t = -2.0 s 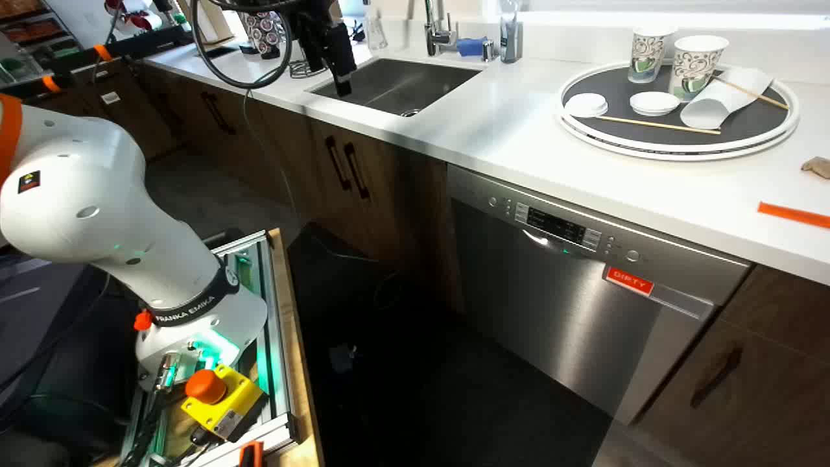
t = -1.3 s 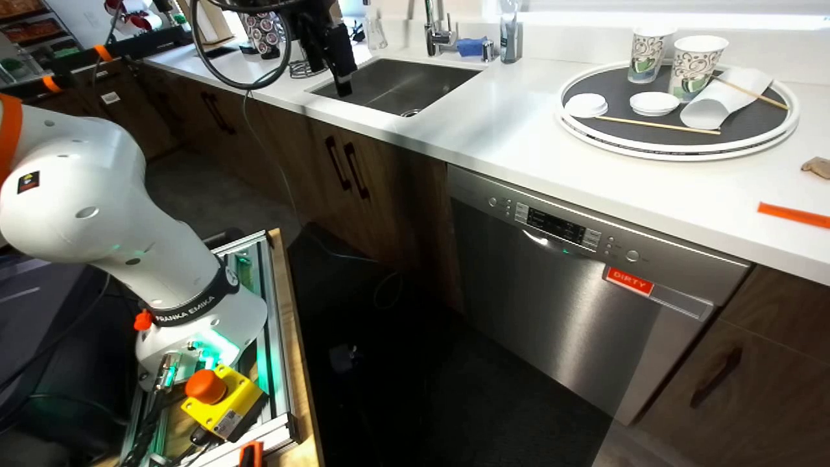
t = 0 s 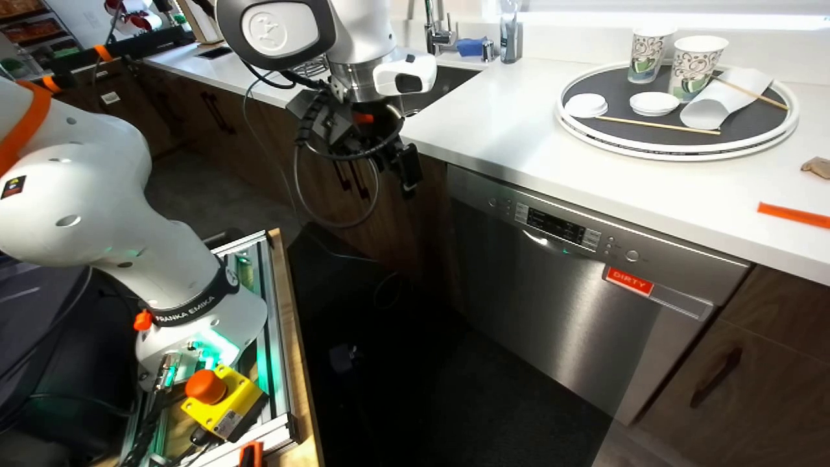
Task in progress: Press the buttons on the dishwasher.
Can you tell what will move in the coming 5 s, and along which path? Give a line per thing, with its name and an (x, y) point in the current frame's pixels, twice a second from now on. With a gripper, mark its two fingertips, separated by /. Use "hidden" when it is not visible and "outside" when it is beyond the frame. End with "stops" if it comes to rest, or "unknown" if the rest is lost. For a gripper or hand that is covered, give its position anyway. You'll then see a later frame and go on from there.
gripper: (409, 197)/(380, 174) (413, 197)/(384, 173) (455, 207)/(422, 186) (472, 227)/(439, 205) (477, 232)/(445, 210) (481, 213)/(442, 200) (496, 220)/(457, 210) (509, 227)/(473, 213) (513, 224)/(479, 207) (513, 225)/(480, 209) (513, 225)/(489, 217)

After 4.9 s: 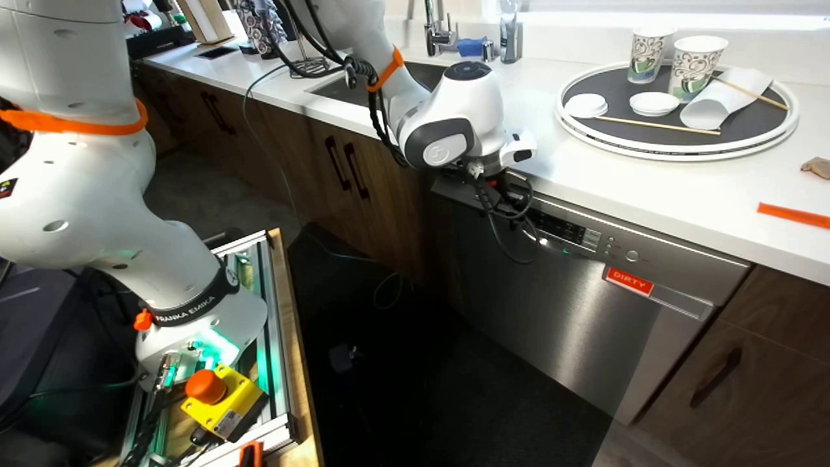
gripper: (513, 226)/(485, 216) (508, 222)/(498, 219) (501, 219)/(501, 219) (500, 222)/(499, 222) (502, 224)/(502, 224) stops

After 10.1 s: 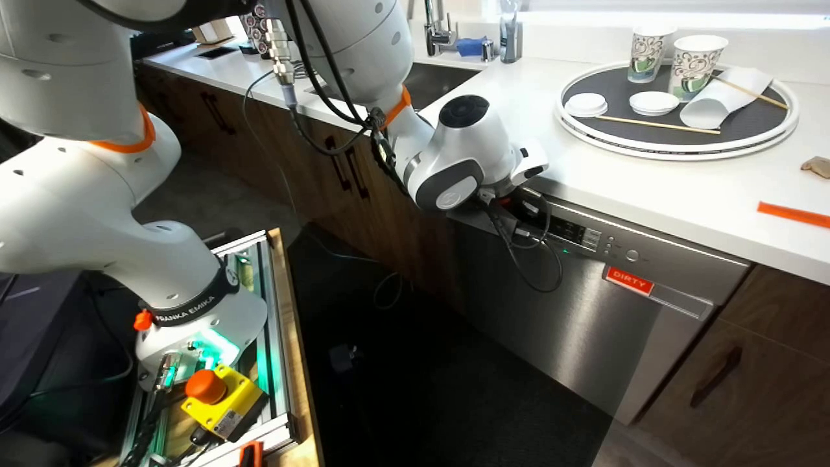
gripper: (518, 223)/(518, 223) (519, 222)/(518, 222) (518, 223)/(518, 222) (518, 223)/(518, 222) (518, 222)/(518, 222) (517, 222)/(517, 222) (510, 221)/(510, 221) (499, 225)/(499, 225) (487, 227)/(486, 226) (482, 228)/(466, 214) (492, 226)/(461, 204)

